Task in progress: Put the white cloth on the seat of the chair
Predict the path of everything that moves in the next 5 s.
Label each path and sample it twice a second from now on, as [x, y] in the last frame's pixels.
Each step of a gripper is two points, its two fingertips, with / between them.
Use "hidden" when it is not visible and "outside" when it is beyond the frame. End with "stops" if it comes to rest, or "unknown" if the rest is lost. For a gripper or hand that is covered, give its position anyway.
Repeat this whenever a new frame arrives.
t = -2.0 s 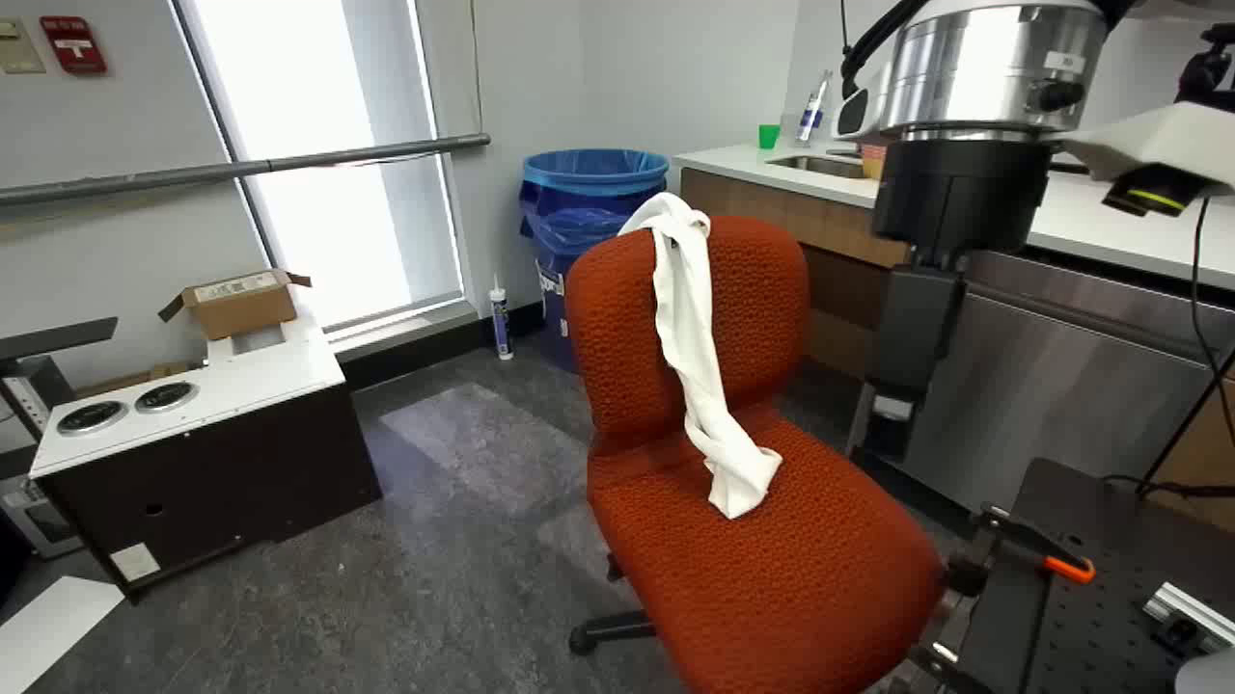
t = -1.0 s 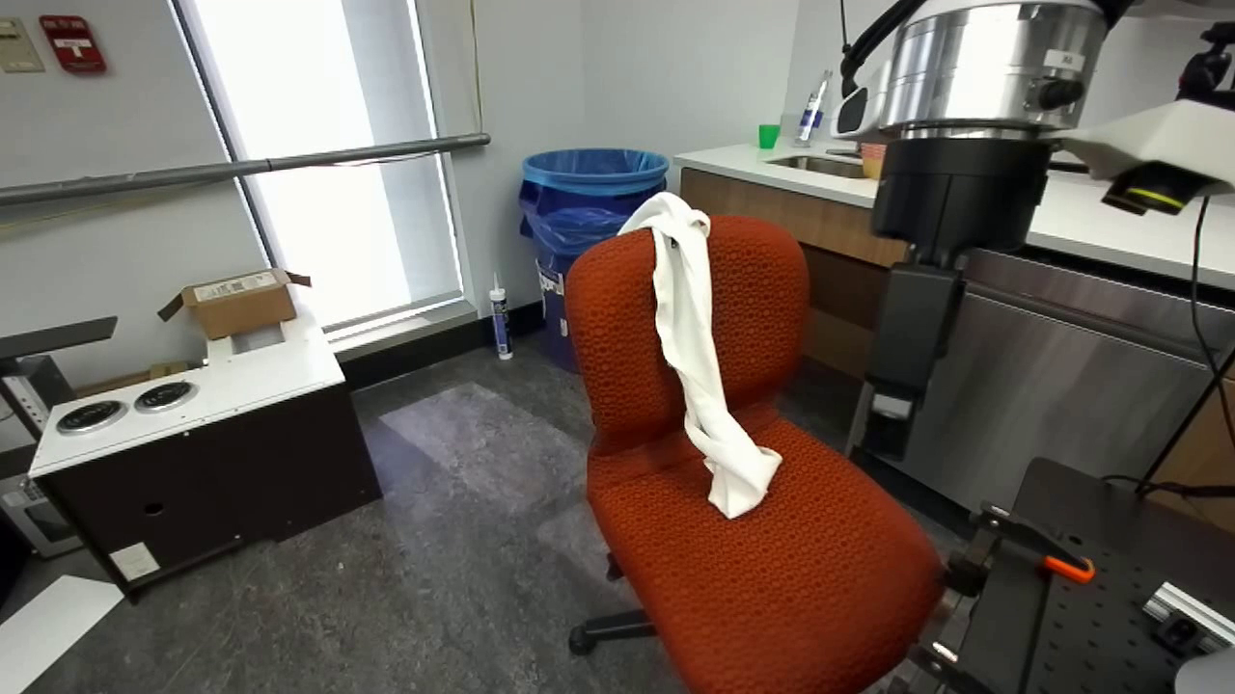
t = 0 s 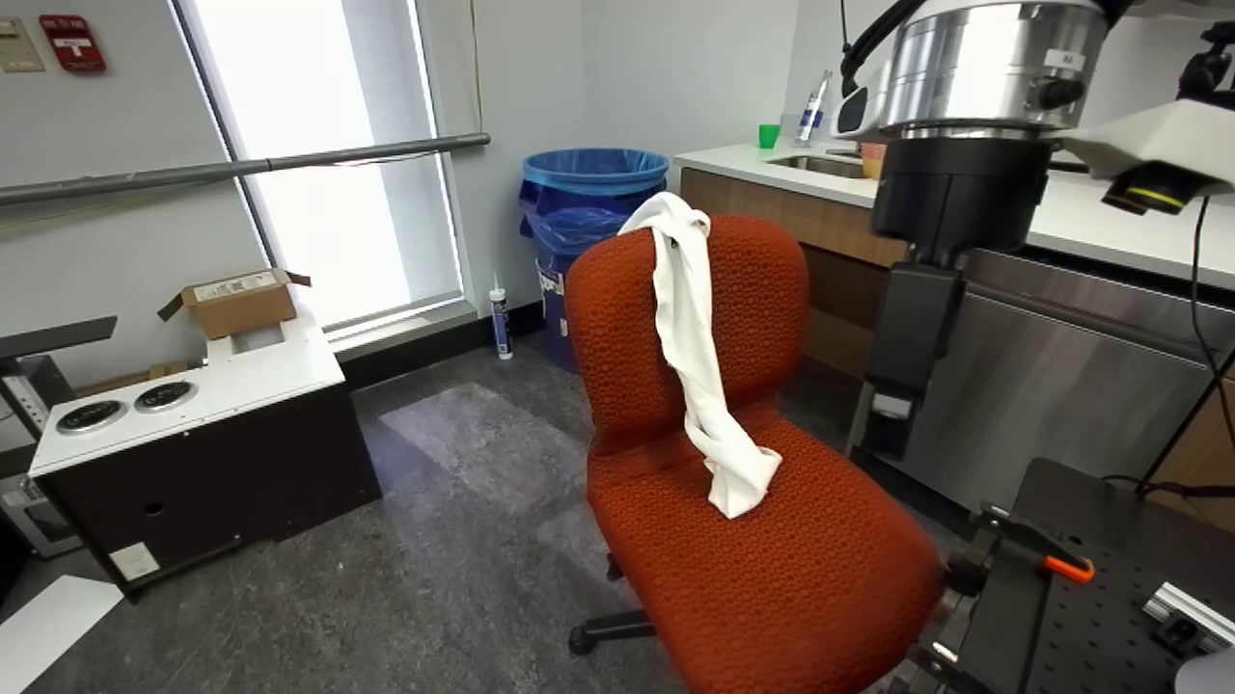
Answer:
gripper: [901, 403]/[880, 447] [901, 403]/[880, 447] [899, 402]/[877, 446] [861, 369]/[824, 401] [793, 321]/[741, 336] [720, 275]/[661, 280] [694, 268]/[633, 271] [695, 269]/[634, 271] [680, 249]/[618, 246] [680, 220]/[621, 212] [680, 206]/[626, 201]

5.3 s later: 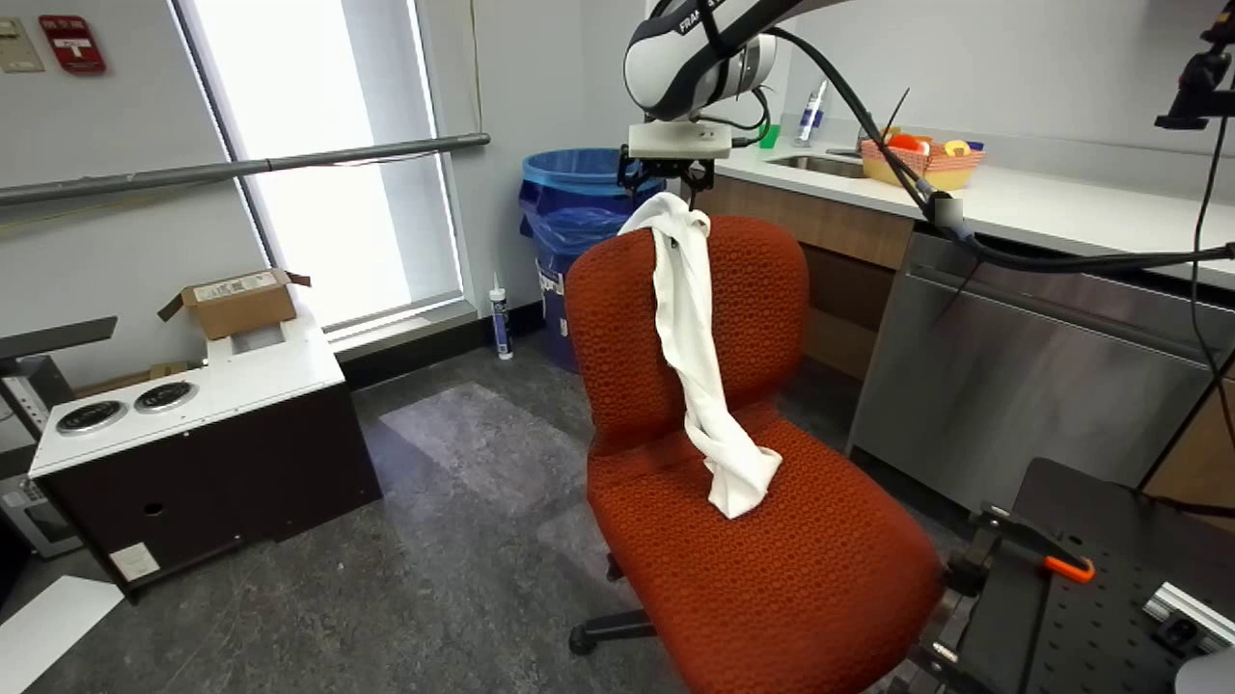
white cloth: [699, 355] [699, 355] [699, 355] [697, 353] [685, 339] [664, 313] [679, 305] [716, 350] [718, 392] [719, 433] [725, 460]
gripper: [690, 206]/[638, 205] [697, 216]/[648, 218] [687, 219]/[651, 221] [671, 219]/[664, 219] [649, 213]/[646, 213] [632, 168]/[629, 168] [676, 161]/[673, 161] [720, 245]/[717, 246] [740, 327]/[737, 329] [717, 355]/[715, 356] [709, 357]/[706, 358]

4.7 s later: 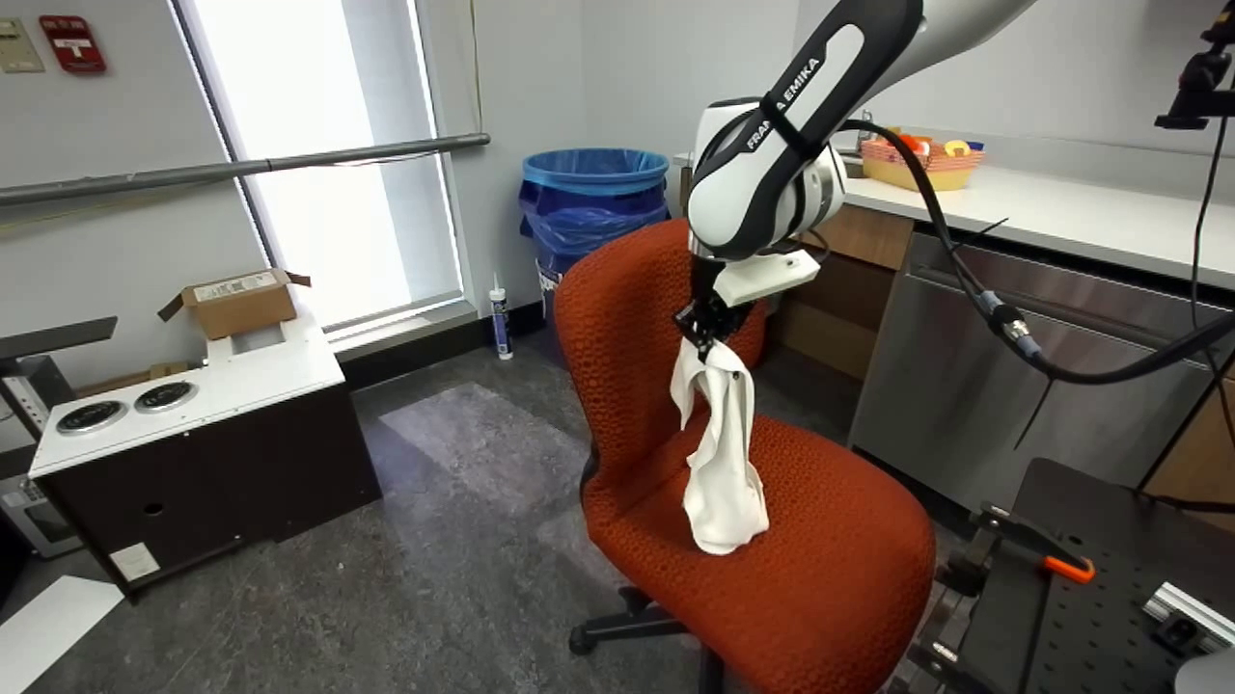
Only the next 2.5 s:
white cloth: [720, 447] [728, 466] [736, 484] [745, 502] stops
gripper: [712, 357]/[709, 358] [710, 357]/[707, 358] [722, 400]/[719, 401] [738, 448]/[735, 450] stops

